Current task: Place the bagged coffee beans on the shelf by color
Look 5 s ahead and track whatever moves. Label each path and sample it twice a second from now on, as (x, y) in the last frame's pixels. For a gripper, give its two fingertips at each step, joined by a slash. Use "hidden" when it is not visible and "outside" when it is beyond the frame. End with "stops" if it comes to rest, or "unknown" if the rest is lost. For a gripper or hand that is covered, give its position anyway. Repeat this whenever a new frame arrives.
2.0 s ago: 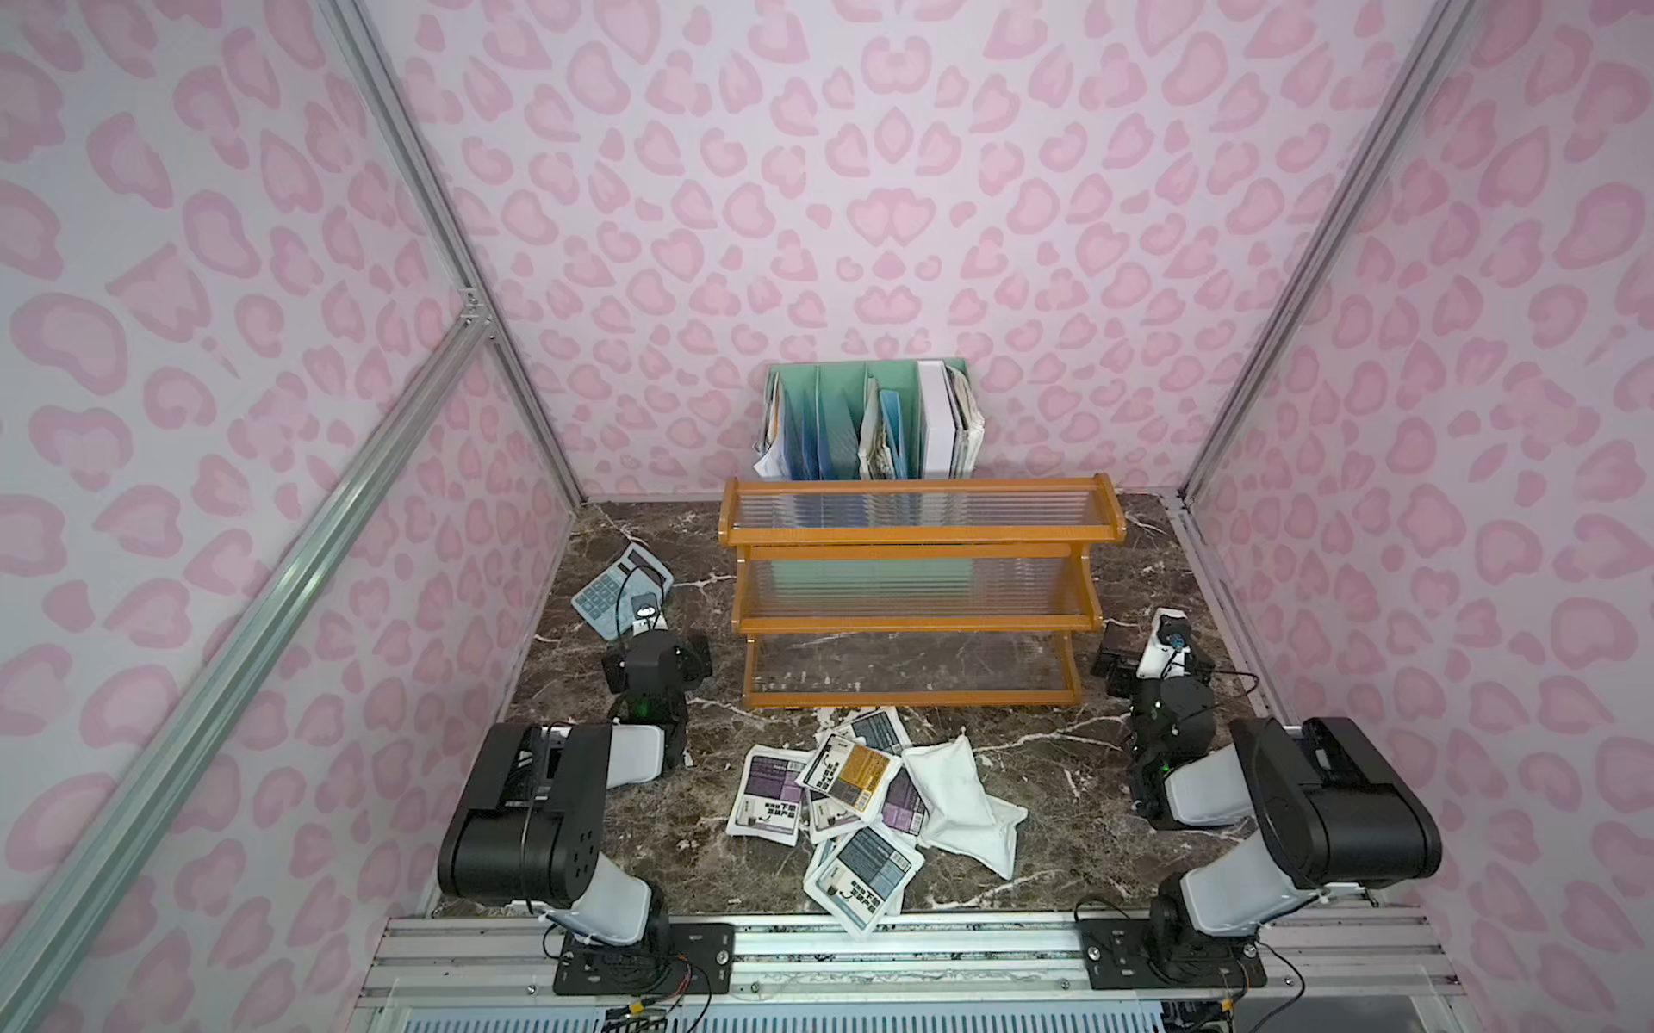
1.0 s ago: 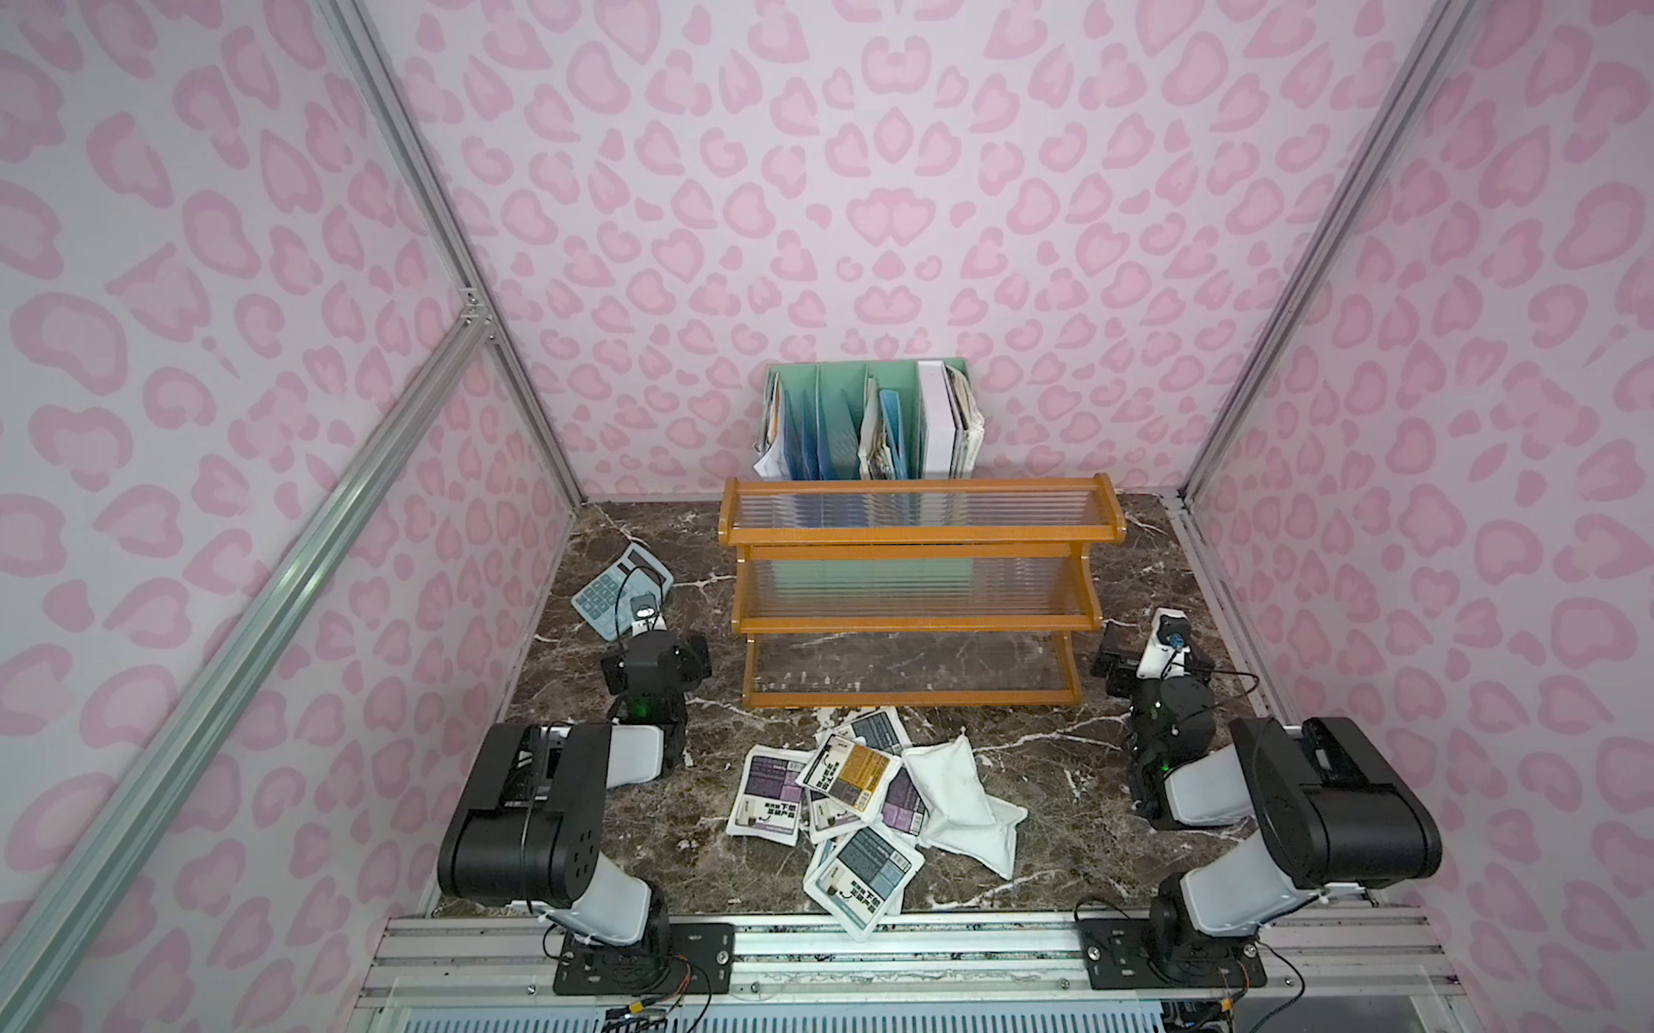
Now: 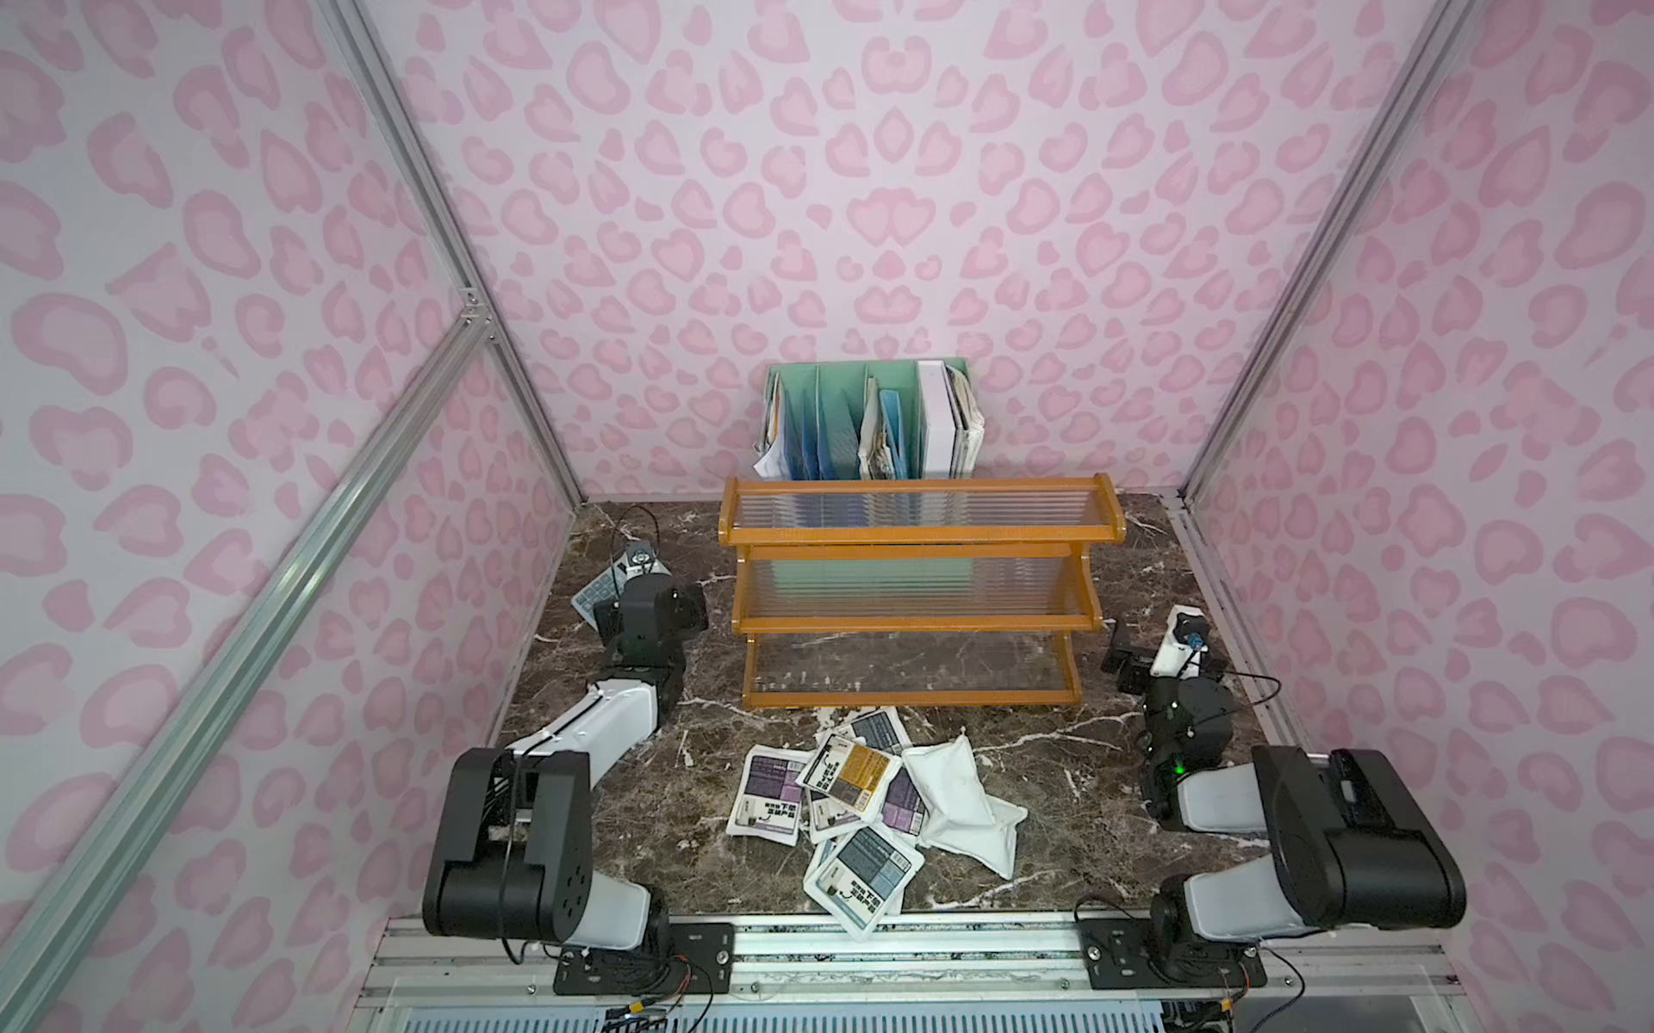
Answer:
orange three-tier shelf: (917, 584) (912, 582) (890, 572) stops
robot's left gripper: (619, 599)/(682, 587) (607, 651)/(673, 629) (670, 682)/(734, 661) (679, 664)/(743, 644) (697, 642)/(759, 628) (697, 648)/(759, 633) (719, 694)/(783, 678) (750, 753)/(815, 755) (779, 766)/(821, 771) (794, 774)/(818, 778) (793, 774)/(818, 779)
robot's right gripper: (1121, 619)/(1190, 630) (1131, 601)/(1198, 629) (1065, 612)/(1129, 627) (1037, 637)/(1097, 648) (1018, 613)/(1074, 622) (1015, 624)/(1072, 629) (956, 700)/(1008, 687) (909, 775)/(928, 757) (901, 787)/(915, 772) (889, 777)/(903, 765) (880, 763)/(895, 750)

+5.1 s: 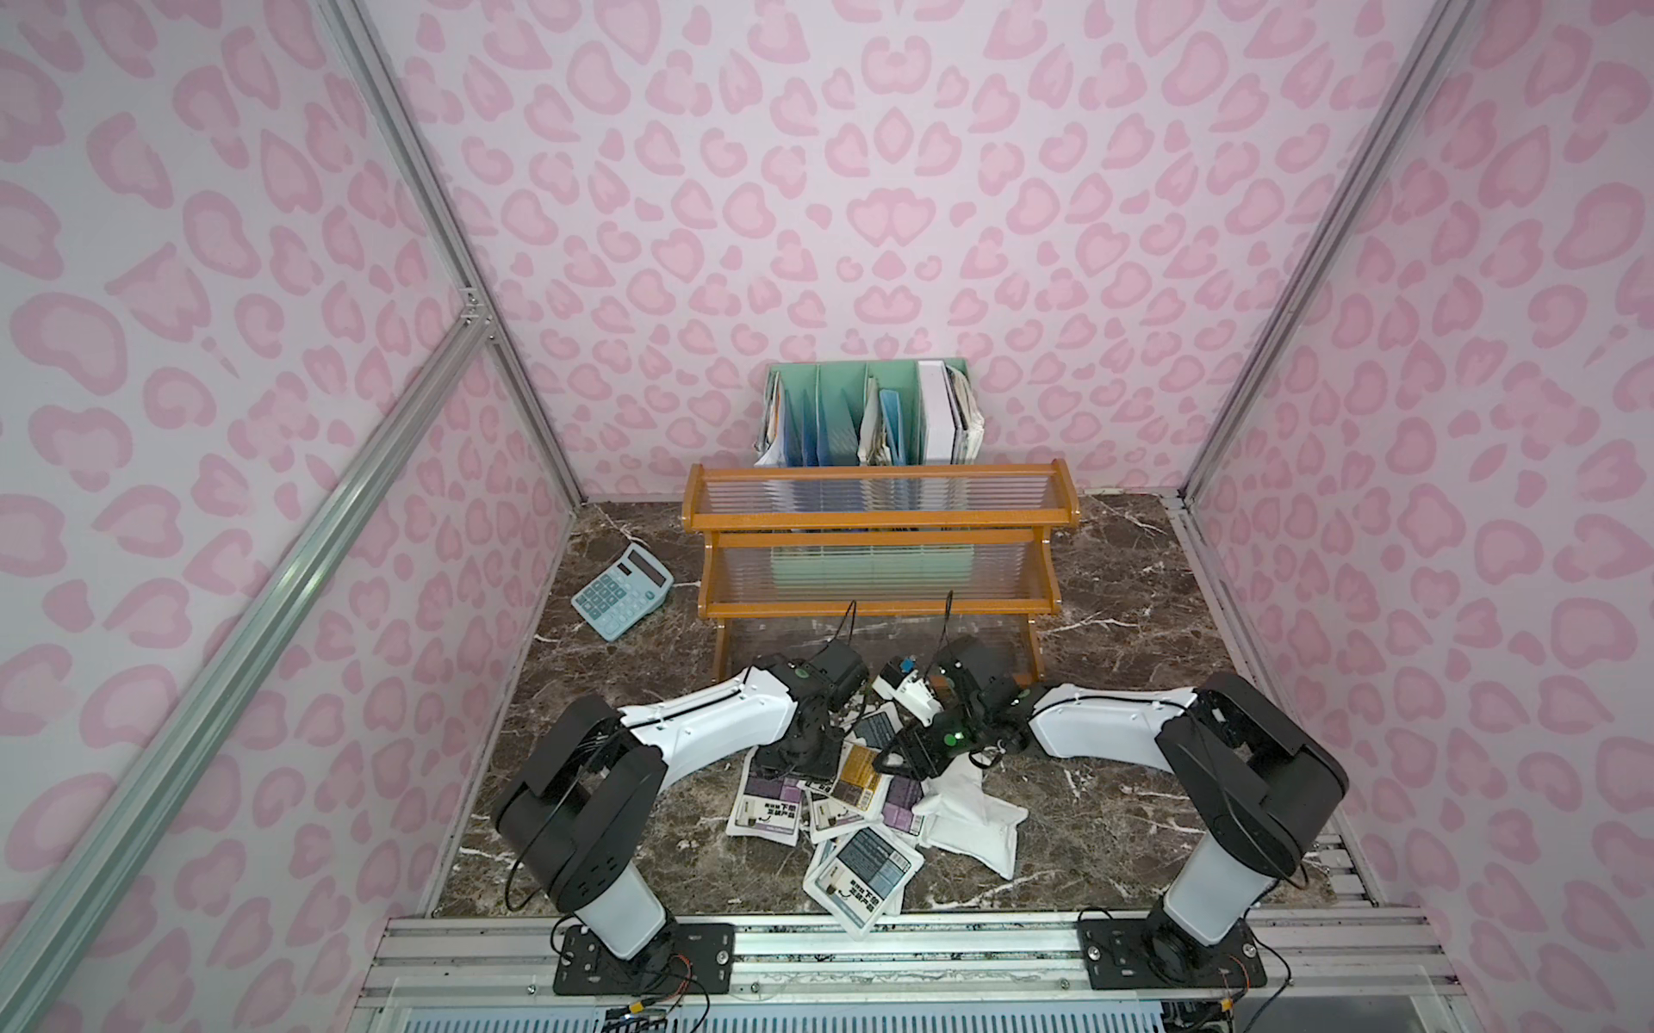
yellow-label coffee bag: (850, 772) (845, 770) (866, 715) (899, 624) (932, 532) (964, 488) (979, 471) stops
robot's left gripper: (792, 774)/(818, 779) (784, 765)/(819, 771) (738, 719)/(779, 715) (710, 726)/(752, 717) (720, 724)/(762, 716) (725, 729)/(767, 722) (725, 732)/(767, 725) (724, 736)/(766, 729) (739, 727)/(786, 723) (841, 741)/(887, 764) (884, 763)/(915, 787)
robot's right gripper: (875, 768)/(888, 754) (876, 766)/(877, 765) (885, 713)/(885, 712) (897, 594)/(898, 593) (960, 532)/(961, 531) (988, 504)/(989, 504) (1003, 473)/(1004, 474) (999, 493)/(1010, 494) (1014, 509)/(1048, 508) (985, 698)/(1010, 697) (965, 792)/(984, 792)

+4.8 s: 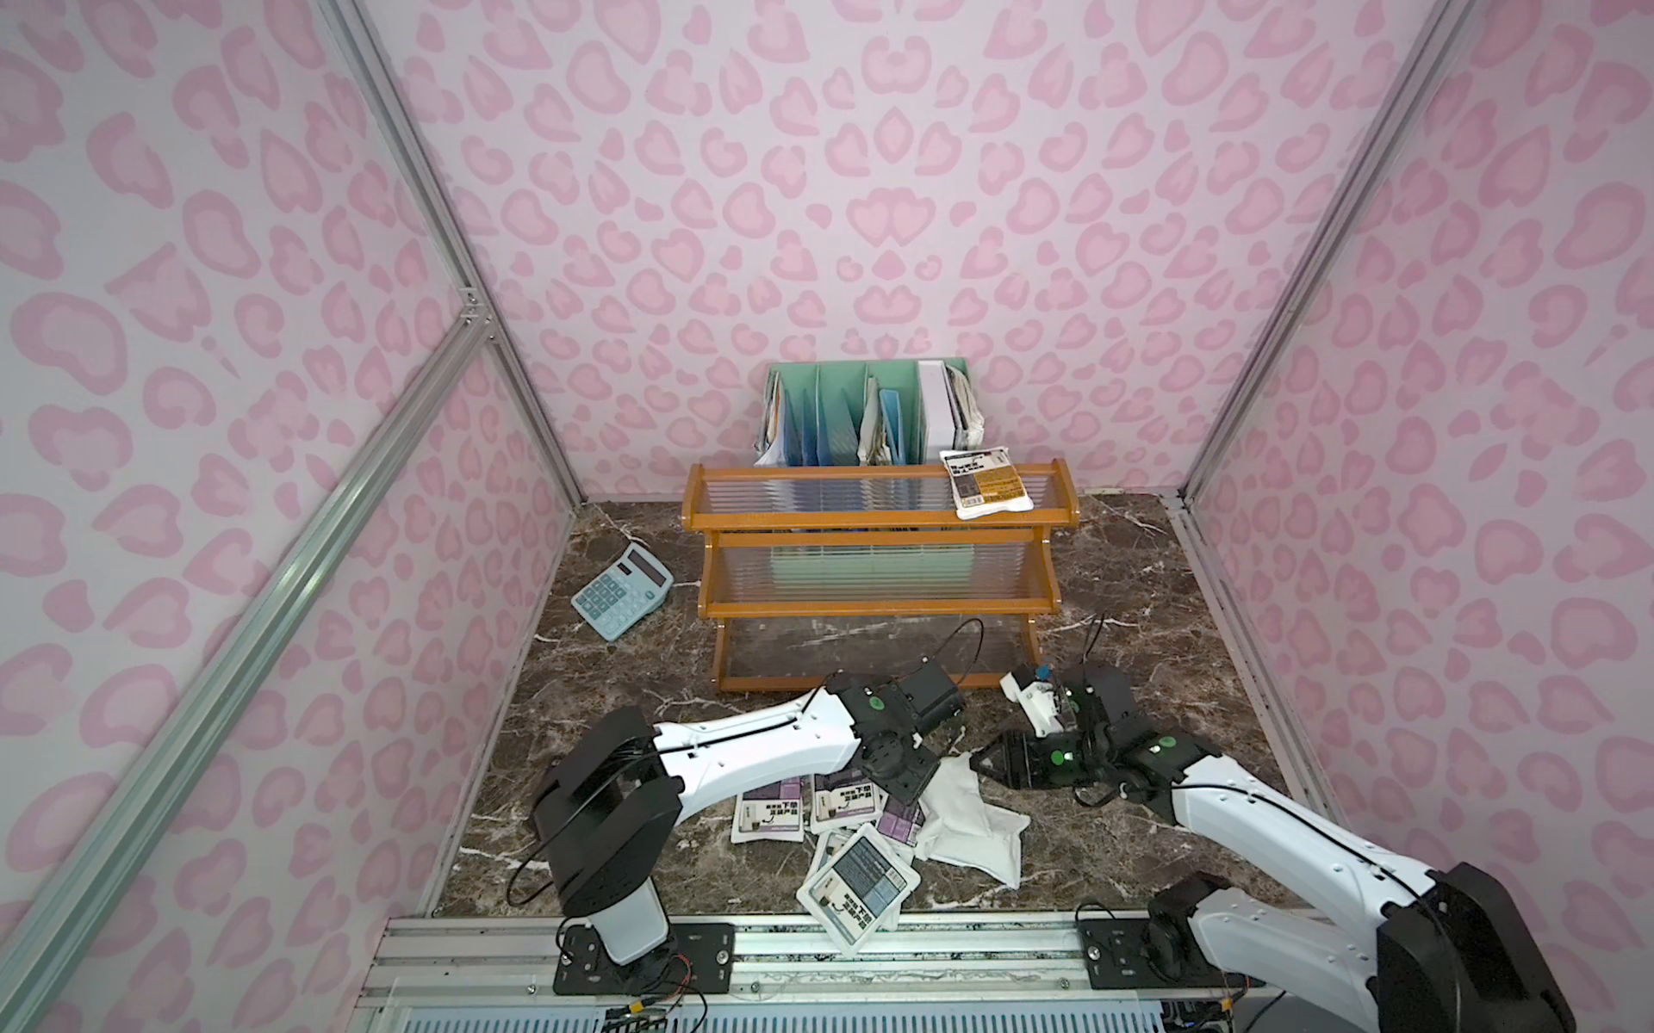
yellow-label coffee bag: (948, 795) (948, 795) (944, 787) (958, 727) (951, 697) (938, 677) (925, 657) (902, 658) (879, 660) (852, 671) (807, 684)
robot's left gripper: (880, 756)/(916, 782) (877, 775)/(909, 801) (870, 772)/(902, 798) (815, 694)/(859, 702) (816, 682)/(860, 671) (842, 658)/(861, 623) (845, 644)/(864, 603) (854, 665)/(875, 628) (868, 666)/(869, 664) (849, 676)/(849, 676) (806, 694)/(806, 694)
robot's right gripper: (971, 764)/(991, 764) (962, 809)/(980, 808) (957, 786)/(958, 786) (968, 722)/(970, 721) (939, 712)/(941, 711) (932, 689)/(934, 687) (952, 671)/(953, 670) (903, 673)/(904, 672) (886, 671)/(886, 670) (912, 680)/(934, 653) (978, 609)/(1017, 599)

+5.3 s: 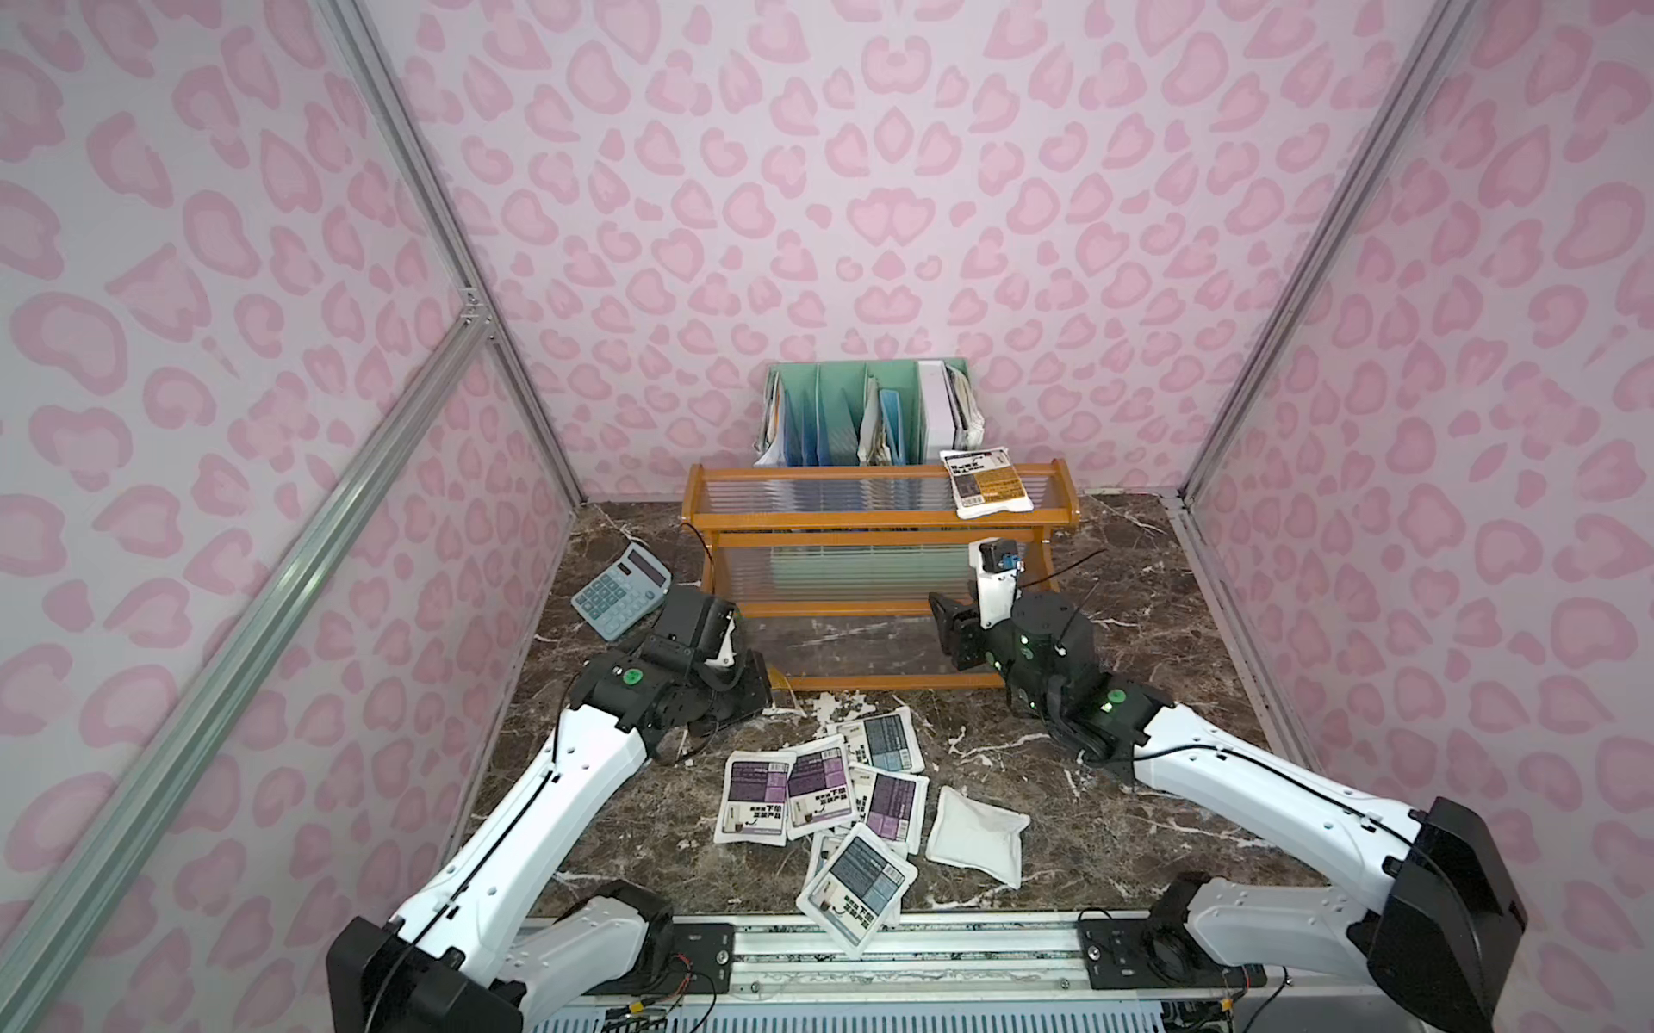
yellow-label coffee bag: (770, 684) hidden (762, 658) (803, 618) (818, 606) (829, 604) (840, 602) stops
robot's left gripper: (769, 696)/(769, 696) (711, 712)/(711, 712) (760, 667)/(760, 667) (795, 640)/(795, 640) (810, 625)/(810, 625) (819, 618)/(819, 618) (831, 622)/(831, 622) stops
robot's right gripper: (931, 596)/(966, 586) (906, 622)/(936, 611) (897, 640)/(920, 631) (886, 619)/(900, 609) (970, 553)/(979, 541) (977, 549)/(986, 537) (891, 563)/(893, 548) (864, 567)/(863, 556) (878, 583)/(876, 562) (886, 600)/(880, 571) (881, 607)/(872, 578)

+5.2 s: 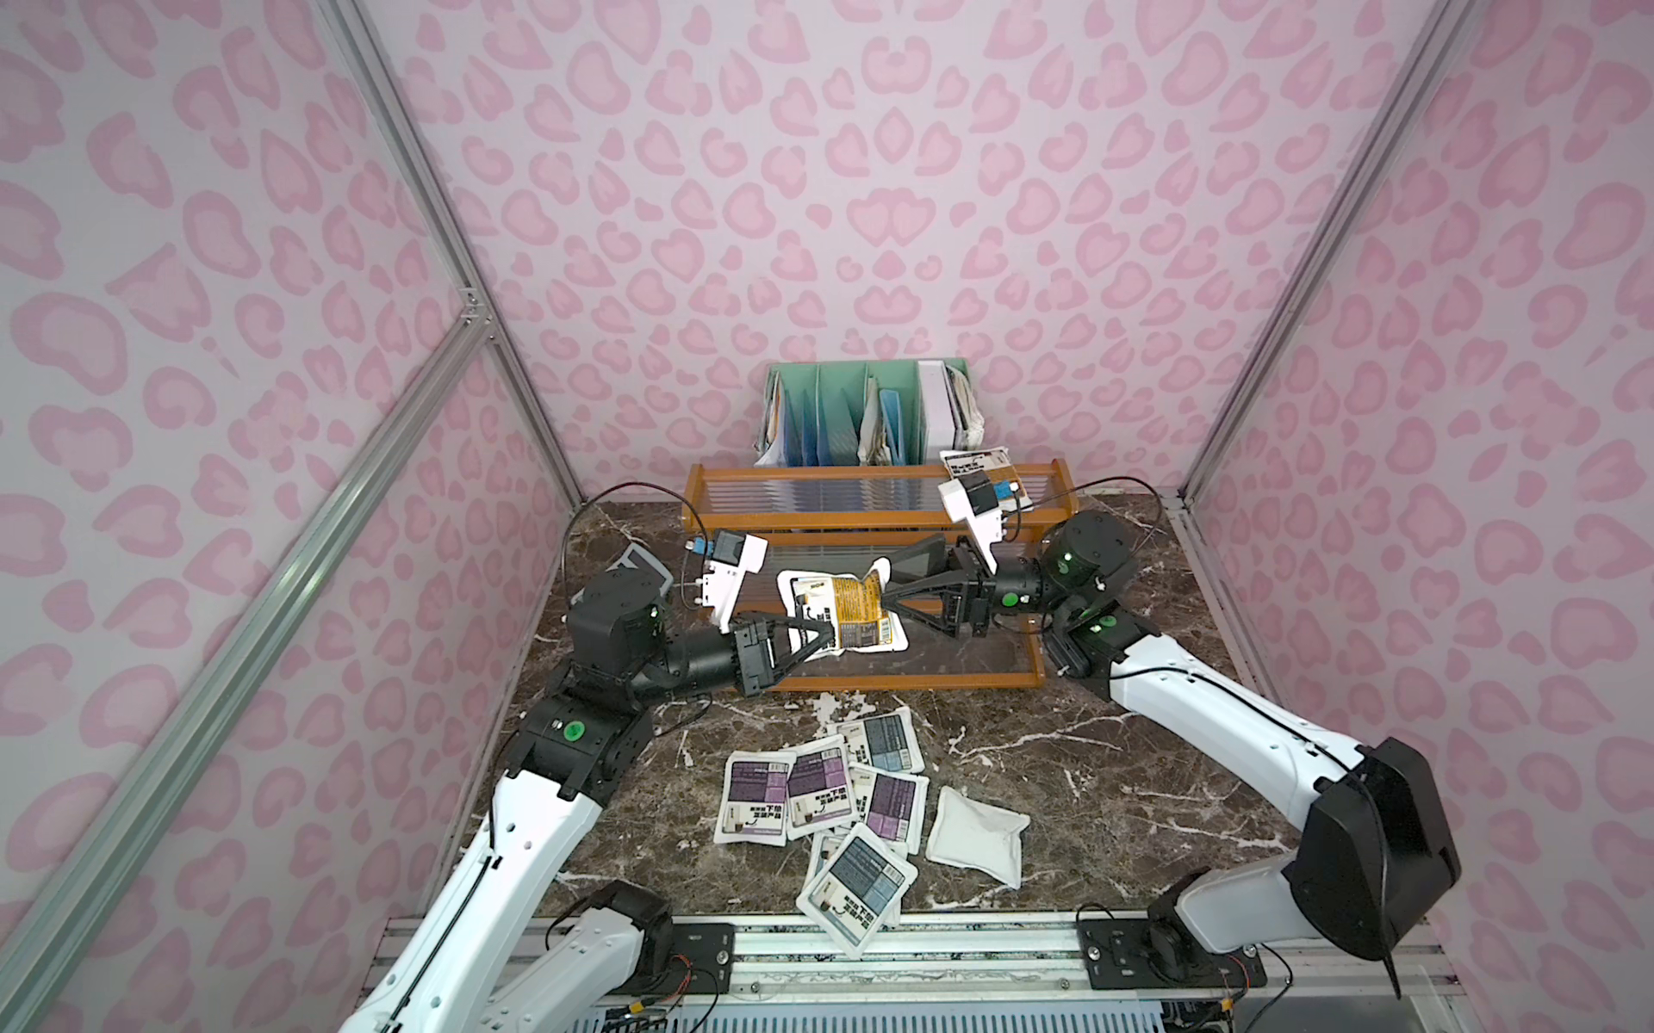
yellow-label coffee bag: (843, 609) (845, 609) (847, 533) (856, 500) (867, 482) stops
robot's left gripper: (832, 632)/(832, 632) (834, 629)/(834, 629) (763, 616)/(793, 613) (703, 642)/(738, 628) (696, 656)/(732, 641) (692, 666)/(729, 652) (691, 678)/(728, 663) (703, 671)/(741, 657) (842, 710)/(878, 714) (927, 769)/(945, 778) (934, 807)/(934, 807)
robot's right gripper: (881, 599)/(873, 569) (863, 592)/(863, 590) (878, 538)/(878, 537) (857, 442)/(860, 443) (885, 462)/(887, 464) (887, 480)/(891, 485) (877, 473)/(901, 507) (935, 542)/(974, 568) (991, 765)/(1035, 780) (994, 833)/(1033, 850) (984, 831)/(1014, 846)

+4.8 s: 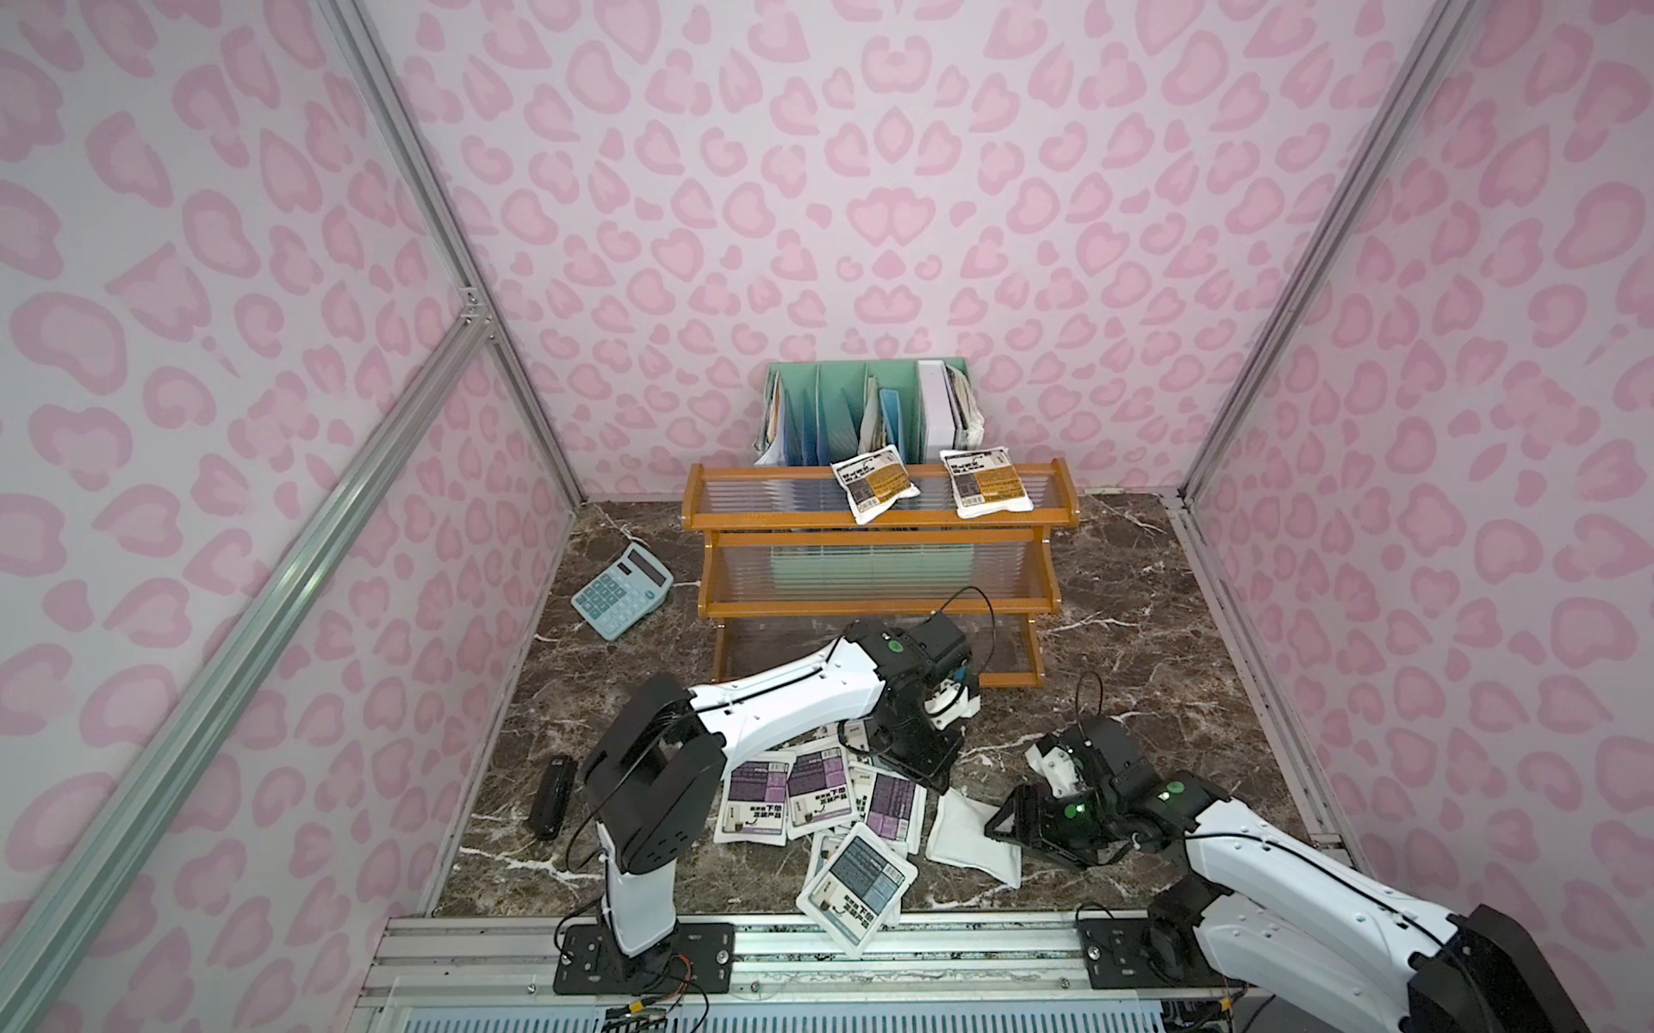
yellow-label coffee bag: (977, 837) (967, 832) (969, 806) (963, 751) (937, 698) (927, 681) (933, 679) (931, 683) (940, 693) (930, 701) (907, 708)
robot's left gripper: (939, 789)/(947, 793) (929, 815)/(929, 815) (925, 827)/(925, 827) (908, 714)/(931, 720) (897, 695)/(915, 681) (893, 697)/(917, 671) (891, 686)/(913, 657) stops
robot's right gripper: (988, 835)/(1021, 851) (979, 820)/(1008, 834) (974, 807)/(991, 812) (989, 724)/(991, 724) (955, 691)/(958, 689) (931, 676)/(933, 674) (917, 688)/(920, 686) (905, 700)/(908, 698) (931, 702)/(934, 700) (927, 716)/(930, 713) (883, 717)/(885, 715)

